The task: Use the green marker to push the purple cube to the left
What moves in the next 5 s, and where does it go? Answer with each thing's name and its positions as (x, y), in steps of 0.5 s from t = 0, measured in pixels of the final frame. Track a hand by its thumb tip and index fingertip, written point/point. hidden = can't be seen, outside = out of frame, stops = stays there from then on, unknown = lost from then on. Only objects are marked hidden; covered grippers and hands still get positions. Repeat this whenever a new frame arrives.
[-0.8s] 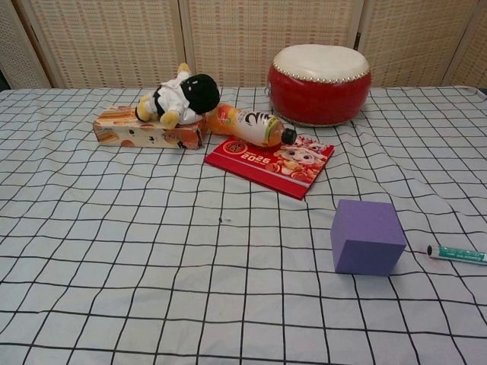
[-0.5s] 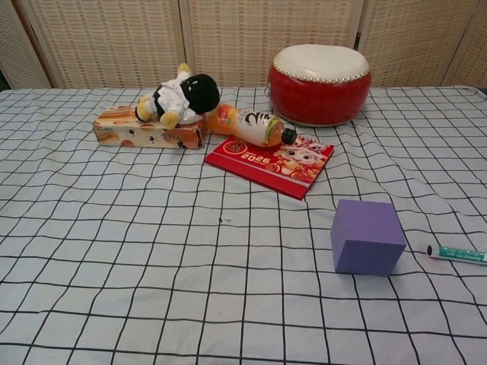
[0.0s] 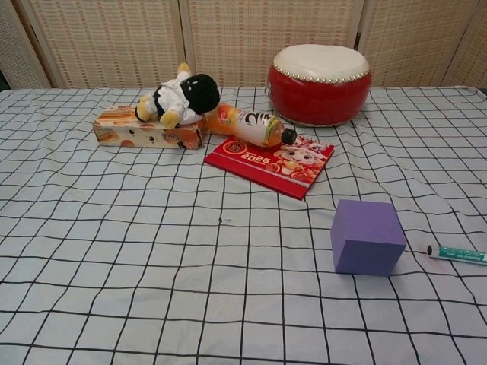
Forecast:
purple cube: (368, 237) (368, 237) (368, 237) (368, 237) (368, 237) (368, 237) (368, 237) (352, 237) (291, 233) (234, 234) (179, 238)
green marker: (476, 257) (476, 257) (477, 259) (480, 261) (482, 262) (482, 247) (471, 238) (425, 239) (365, 229) (306, 225) (250, 229)
five-fingered robot hand: outside (485, 268)/(468, 237) (480, 272)/(465, 245) (473, 273)/(462, 252) (473, 272)/(466, 254) (473, 256)/(468, 239) (462, 247)/(458, 229) (413, 249)/(407, 231) (354, 239)/(348, 222) (297, 236)/(292, 219) (244, 240)/(239, 223)

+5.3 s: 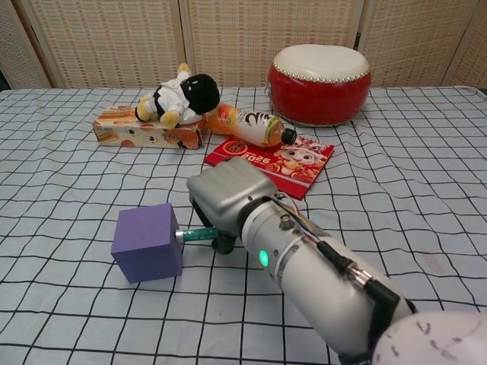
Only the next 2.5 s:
purple cube: (147, 243) (97, 253) (81, 256) stops
green marker: (218, 233) (170, 241) (174, 225) (361, 197) (431, 243) (431, 243)
five-fingered robot hand: (213, 244)/(209, 227) (165, 252)/(161, 236) (170, 237)/(166, 220) (349, 207)/(344, 189) (425, 252)/(407, 217) outside

